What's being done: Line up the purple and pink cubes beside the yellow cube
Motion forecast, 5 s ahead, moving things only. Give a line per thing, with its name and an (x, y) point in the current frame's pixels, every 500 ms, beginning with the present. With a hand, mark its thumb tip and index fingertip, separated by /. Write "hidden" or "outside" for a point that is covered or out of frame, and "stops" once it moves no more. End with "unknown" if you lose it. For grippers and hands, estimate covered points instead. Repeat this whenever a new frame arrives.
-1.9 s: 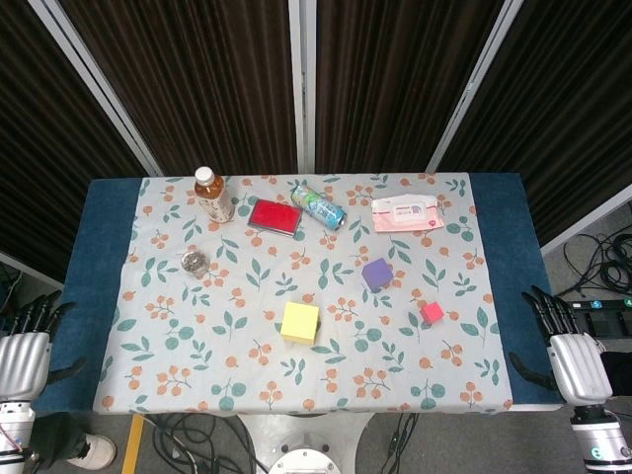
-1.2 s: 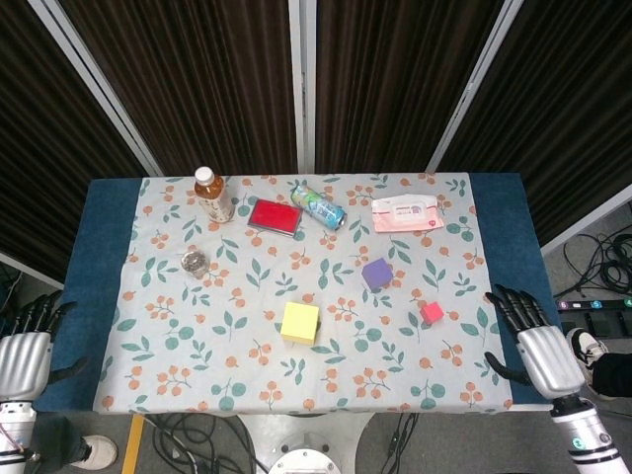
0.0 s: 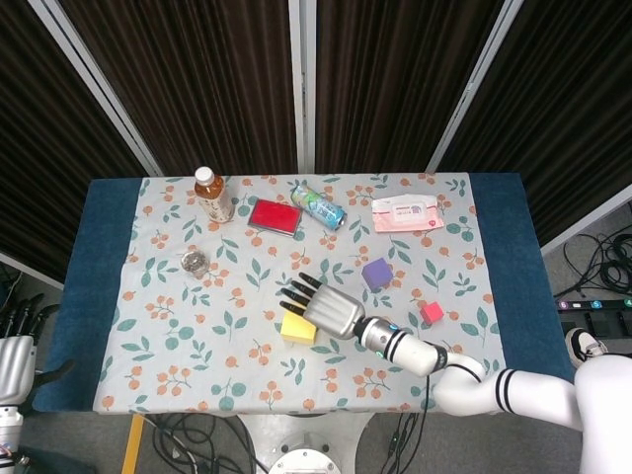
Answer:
yellow cube: (300, 323) (298, 323) (320, 306) (334, 295) (335, 297) (337, 296) (334, 303) (335, 308) stops
right robot hand: (314, 333)/(280, 303) (308, 335)/(273, 309) (328, 319)/(301, 284) (344, 309)/(321, 265) (354, 312)/(325, 262) (371, 317)/(345, 272) (365, 334)/(341, 288) (367, 341)/(344, 295) (381, 314)/(358, 269) (388, 292)/(368, 253) (388, 291)/(371, 257)

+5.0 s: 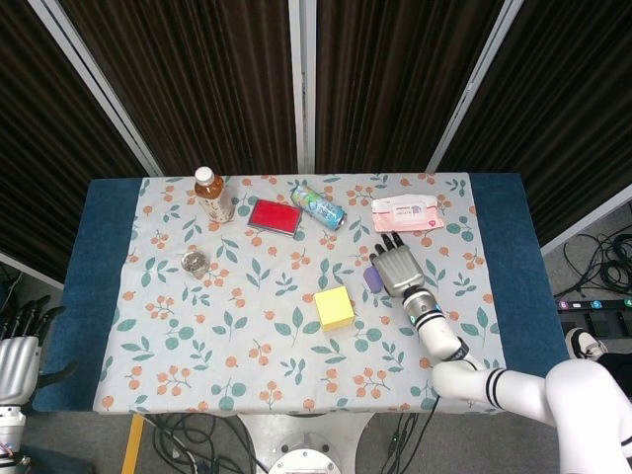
purple cube: (378, 277) (381, 286) (372, 295) (366, 300) stops
right robot hand: (388, 291)/(371, 258) (390, 297)/(379, 270) (381, 306)/(369, 278) (375, 311)/(362, 284) (372, 312)/(359, 285) (369, 312)/(356, 285) (367, 312)/(354, 285) (370, 310)/(356, 281) (414, 313)/(400, 283) (441, 324)/(428, 294) (440, 323)/(430, 298)

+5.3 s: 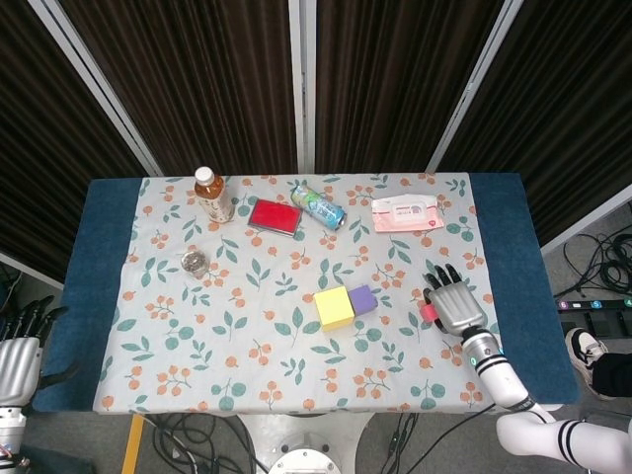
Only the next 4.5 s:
small pink cube: (431, 312) (406, 297) (382, 294) (380, 293) (376, 294) (374, 294) stops
right robot hand: (436, 321)/(428, 300) (411, 306)/(404, 286) (386, 302)/(378, 282) (382, 302)/(374, 282) (379, 303)/(370, 283) (378, 303)/(368, 282) (384, 305)/(373, 278) (395, 310)/(385, 286) (388, 311)/(379, 289) (403, 301)/(394, 274)

